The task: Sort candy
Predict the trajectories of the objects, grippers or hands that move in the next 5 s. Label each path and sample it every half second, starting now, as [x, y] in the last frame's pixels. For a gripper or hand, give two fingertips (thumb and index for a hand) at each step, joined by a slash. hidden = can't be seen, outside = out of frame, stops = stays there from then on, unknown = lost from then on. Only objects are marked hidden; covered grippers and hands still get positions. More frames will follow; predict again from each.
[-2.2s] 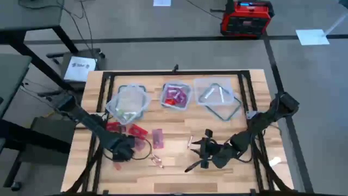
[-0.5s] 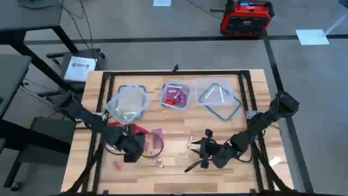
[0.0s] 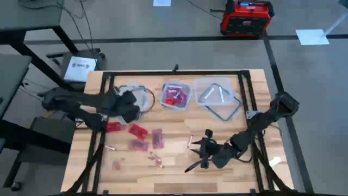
red candy packet: [138, 131] [138, 131] [138, 131] [139, 132] [141, 134] [143, 136] [145, 137] stops
red candy packet: [113, 127] [113, 127] [113, 127] [113, 127] [116, 127] [118, 127] stops
robot's left gripper: [128, 101]/[128, 102] [126, 111]/[129, 115] [129, 129]/[133, 132] [121, 127]/[126, 129] [119, 124]/[124, 125] [126, 127]/[130, 130] [132, 140]/[134, 144] [130, 139]/[132, 144] [131, 142]/[131, 143] [132, 108]/[132, 108] [125, 101]/[128, 105]

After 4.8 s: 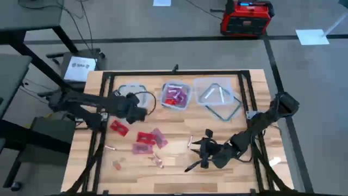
red candy packet: [146, 138] [146, 138] hidden hidden hidden hidden hidden [134, 101] stops
purple candy packet: [159, 138] [159, 138] [159, 138] [159, 138] [159, 138] hidden hidden hidden [162, 138] [160, 137] [143, 114]
robot's left gripper: [125, 102]/[127, 105] [141, 117]/[143, 123] [148, 137]/[148, 143] [146, 137]/[145, 142] [146, 127]/[146, 127] [125, 93]/[127, 94] [150, 111]/[152, 115] [164, 142]/[162, 146] [160, 137]/[158, 141] [159, 140]/[159, 140] [150, 114]/[150, 114]

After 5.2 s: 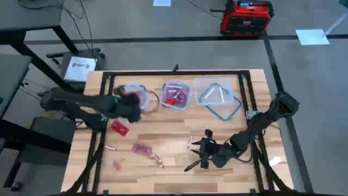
red candy packet: [119, 128] [119, 128] [119, 128] [120, 127] [120, 127] [120, 127] [120, 128] [120, 128] [120, 128] [120, 128] [135, 139]
purple candy packet: [142, 149] [142, 149] hidden hidden [160, 150] [156, 134] [148, 120] [140, 105] [136, 100] stops
pastel candy roll: [157, 158] [157, 158] [157, 158] [159, 160] [166, 164] stops
hand on the right: outside outside outside outside outside outside outside outside outside [287, 19]/[289, 24] [317, 28]/[318, 33]
robot's left gripper: [135, 99]/[135, 99] [129, 101]/[132, 105] [138, 141]/[137, 145] [143, 147]/[142, 151] [150, 149]/[150, 151] [148, 131]/[148, 131] [131, 98]/[131, 99] [123, 105]/[128, 110] [120, 126]/[124, 131] [118, 130]/[122, 133] [137, 140]/[141, 144]

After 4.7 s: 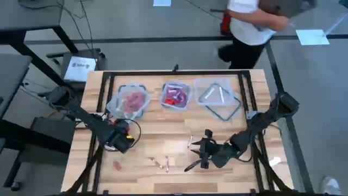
red candy packet: [121, 128] [144, 146] [145, 148] [149, 149] hidden hidden hidden hidden hidden [124, 105] [124, 105]
hand on the right: [287, 19]/[289, 24] [337, 34]/[338, 39] outside outside outside outside outside outside outside outside outside
robot's left gripper: [122, 131]/[126, 135] [145, 148]/[147, 152] [150, 146]/[148, 153] [149, 149]/[147, 154] [145, 131]/[145, 131] [127, 98]/[129, 100] [128, 110]/[132, 113] [134, 145]/[135, 150] [120, 164]/[119, 169] [118, 165]/[117, 170] [120, 164]/[120, 164]

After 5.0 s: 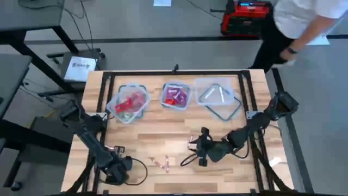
hand on the left: [281, 55]/[283, 59] [210, 5]/[212, 10] outside [72, 1]/[72, 5] [36, 14]/[38, 23] [29, 16]/[30, 23] [29, 11]/[27, 17] [28, 7]/[24, 10] [48, 15]/[44, 20] outside outside
hand on the right: outside outside outside outside outside outside outside outside outside [177, 21]/[181, 24] [207, 27]/[208, 30]
robot's left gripper: [120, 164]/[120, 164] [140, 126]/[140, 126] [133, 98]/[133, 99] [130, 102]/[134, 107] [132, 104]/[136, 109] stops
robot's right gripper: [189, 148]/[189, 143] [189, 148]/[189, 143] [189, 148]/[190, 143] [189, 149]/[190, 144] [191, 147]/[190, 142] [191, 145]/[189, 141] [190, 144]/[187, 141] [190, 139]/[190, 139] [195, 102]/[195, 102] [202, 89]/[202, 89] [182, 99]/[182, 94]

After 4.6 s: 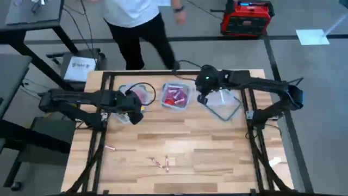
pastel candy roll: [175, 87] hidden hidden hidden hidden hidden hidden [211, 96] stops
hand on the right: [177, 21]/[181, 24] [214, 28]/[215, 32] [252, 35]/[249, 40] [286, 54]/[287, 59] [309, 60]/[312, 64] outside outside outside outside outside outside
robot's right gripper: [196, 91]/[196, 91] [181, 100]/[180, 95] [181, 102]/[180, 98] [181, 105]/[180, 101] [180, 102]/[180, 101] [192, 90]/[192, 89] [207, 93]/[210, 88] [185, 137]/[184, 127] [173, 167]/[167, 158] [170, 169]/[164, 162] [172, 164]/[170, 161]

